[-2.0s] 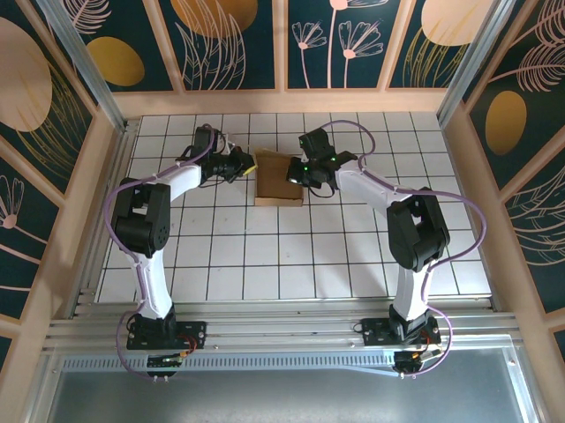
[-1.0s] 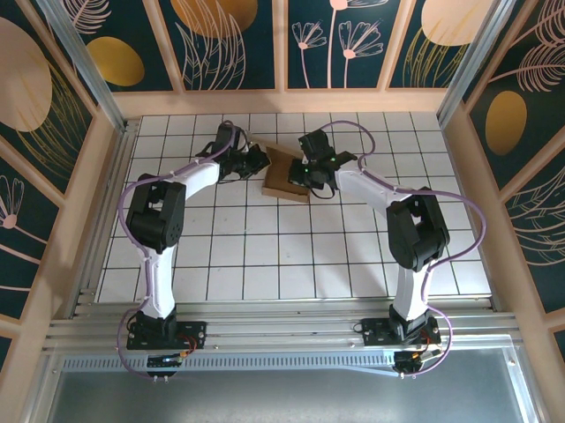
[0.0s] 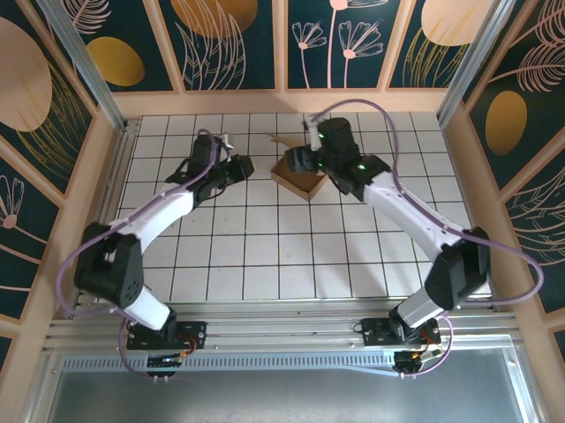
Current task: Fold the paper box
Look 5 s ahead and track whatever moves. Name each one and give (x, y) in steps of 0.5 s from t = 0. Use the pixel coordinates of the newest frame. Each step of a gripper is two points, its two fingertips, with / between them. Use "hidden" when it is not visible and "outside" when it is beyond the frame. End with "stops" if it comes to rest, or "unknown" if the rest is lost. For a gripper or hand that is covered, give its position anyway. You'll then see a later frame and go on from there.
brown cardboard box: (300, 169) (300, 169) (301, 170) (288, 180) (286, 183) (286, 183) (289, 181) (292, 178) (298, 178) (306, 179) (305, 177)
robot's left gripper: (247, 167)/(252, 165) (224, 164)/(238, 161) (215, 171)/(230, 167) (214, 170)/(227, 165) (233, 158)/(235, 157) (253, 164)/(253, 164) (260, 165)/(260, 165) (268, 162)/(268, 162) (279, 165)/(279, 165) (288, 174)/(290, 173) (277, 181)/(282, 180)
robot's right gripper: (292, 153)/(319, 145) (290, 161)/(299, 151) (299, 156)/(299, 155) (292, 156)/(292, 155) (289, 162)/(289, 161) (289, 162)/(289, 161) (288, 161)/(289, 161) (288, 161)/(289, 160) (297, 161)/(297, 160) (301, 167)/(301, 166) (305, 160)/(306, 159)

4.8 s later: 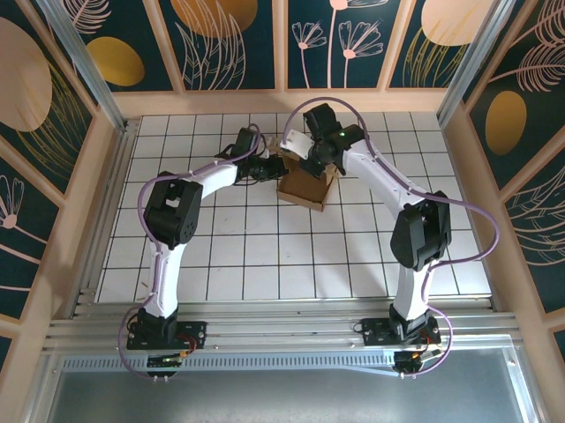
brown cardboard box: (307, 177) (301, 176) (290, 177) (290, 177) (290, 177) (290, 175) (291, 173) (295, 173) (300, 176) (300, 181) (298, 184)
robot's left gripper: (285, 173)/(289, 172) (272, 184)/(276, 183) (232, 158)/(243, 160) (247, 147)/(256, 158) (265, 151)/(272, 163) (267, 149)/(271, 154) (272, 156)/(272, 156) (279, 156)/(279, 156) (280, 166)/(281, 167) (274, 177)/(277, 179) (268, 182)/(273, 185)
robot's right gripper: (304, 164)/(304, 163) (307, 155)/(308, 154) (303, 152)/(303, 151) (301, 153)/(302, 152) (301, 153)/(301, 152) (302, 153)/(302, 152) (303, 150)/(304, 150) (306, 148)/(307, 148) (307, 151)/(307, 150) (303, 157)/(303, 157) (298, 163)/(299, 162)

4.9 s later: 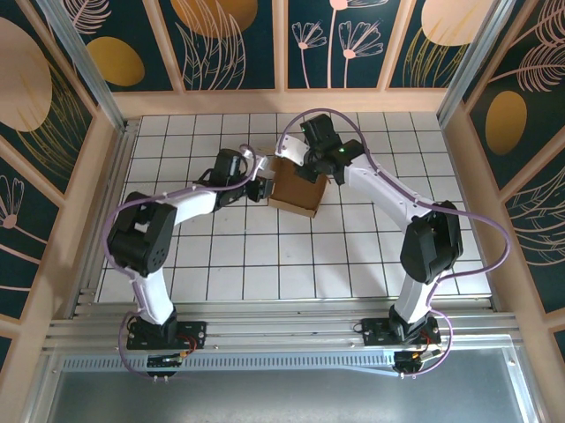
robot's left gripper: (268, 183)/(273, 185) (245, 163)/(254, 166) (211, 144)/(219, 142) (236, 158)/(241, 156) (258, 163)/(260, 162) (266, 164)/(269, 163) (271, 167)/(273, 166) (270, 167)/(272, 166) (270, 167)/(272, 166) (269, 168)/(271, 167) (253, 168)/(257, 168)
robot's right gripper: (298, 163)/(299, 162) (294, 168)/(299, 157) (311, 136)/(331, 126) (348, 183)/(349, 184) (331, 184)/(332, 185) (323, 181)/(323, 182) (320, 178)/(321, 178) (315, 178)/(315, 179) (314, 178)/(314, 178) (314, 185)/(314, 185) (316, 185)/(318, 186)

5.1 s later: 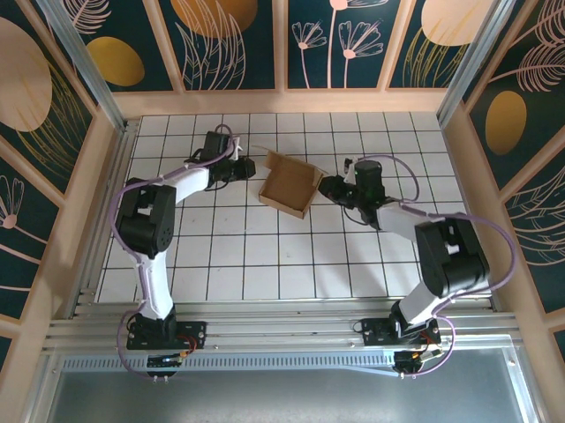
brown cardboard box: (290, 183) (290, 183) (289, 189) (286, 198) (287, 200) (286, 200) (285, 198) (287, 198) (292, 198) (293, 192) (289, 181)
robot's left gripper: (249, 170)/(253, 169) (223, 143)/(229, 140) (203, 175)/(216, 168) (196, 182)/(212, 173) (219, 181)/(240, 173) (251, 180)/(270, 175) (263, 192)/(281, 186) (260, 180)/(278, 175) (251, 184)/(269, 175) (270, 192)/(283, 182) (277, 188)/(283, 180)
robot's right gripper: (319, 185)/(321, 186) (324, 112)/(331, 113) (275, 159)/(280, 159) (275, 202)/(280, 201) (294, 163)/(321, 161) (302, 188)/(322, 199) (302, 201)/(310, 208) (309, 200)/(312, 203) (314, 202)/(315, 203) (319, 200)/(320, 201) (323, 189)/(333, 196)

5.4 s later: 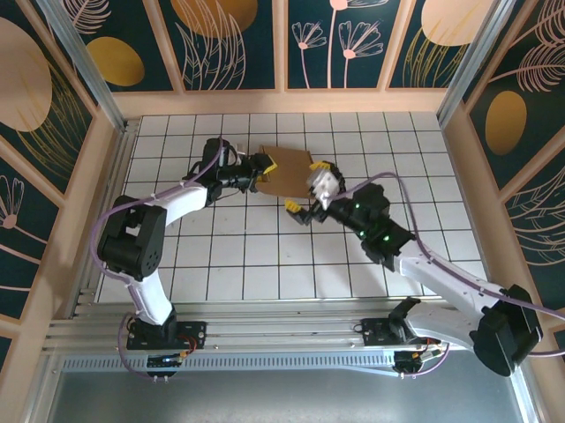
brown cardboard box: (286, 173) (284, 172) (285, 177) (290, 192) (294, 204) (297, 203) stops
robot's left gripper: (270, 177)/(275, 166) (265, 176)/(269, 164) (266, 173)/(269, 158) (217, 133)/(224, 110) (176, 131)/(203, 128) (187, 148)/(213, 147) (210, 151)/(232, 156) (239, 168)/(257, 183) (252, 178)/(265, 190) (262, 181)/(268, 187) (266, 184)/(270, 188)
robot's right gripper: (288, 198)/(311, 168) (292, 200)/(298, 172) (293, 178)/(296, 167) (295, 174)/(296, 158) (305, 214)/(304, 201) (304, 219)/(303, 193) (301, 175)/(317, 150) (336, 194)/(350, 189) (331, 188)/(343, 182) (327, 192)/(337, 186) (329, 196)/(337, 192)

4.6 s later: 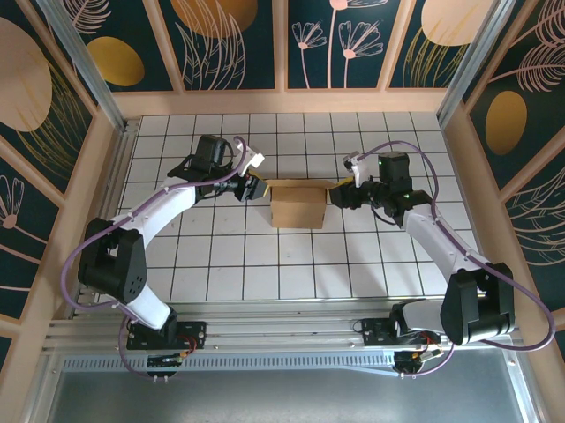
robot's left gripper: (263, 182)/(268, 187) (268, 185)/(271, 188) (269, 184)/(272, 187) (269, 184)/(272, 187) (270, 185)/(272, 187) (273, 184)/(274, 185) (274, 184)/(275, 185) (274, 184)/(275, 185) (273, 186)/(276, 189) (267, 177)/(274, 184) (261, 191)/(267, 196)
robot's right gripper: (328, 192)/(337, 186) (330, 195)/(335, 192) (330, 190)/(343, 183) (330, 188)/(338, 183) (333, 187)/(336, 185) (333, 182)/(333, 182) (333, 180)/(333, 180) (333, 184)/(333, 184) (331, 189)/(331, 189) stops

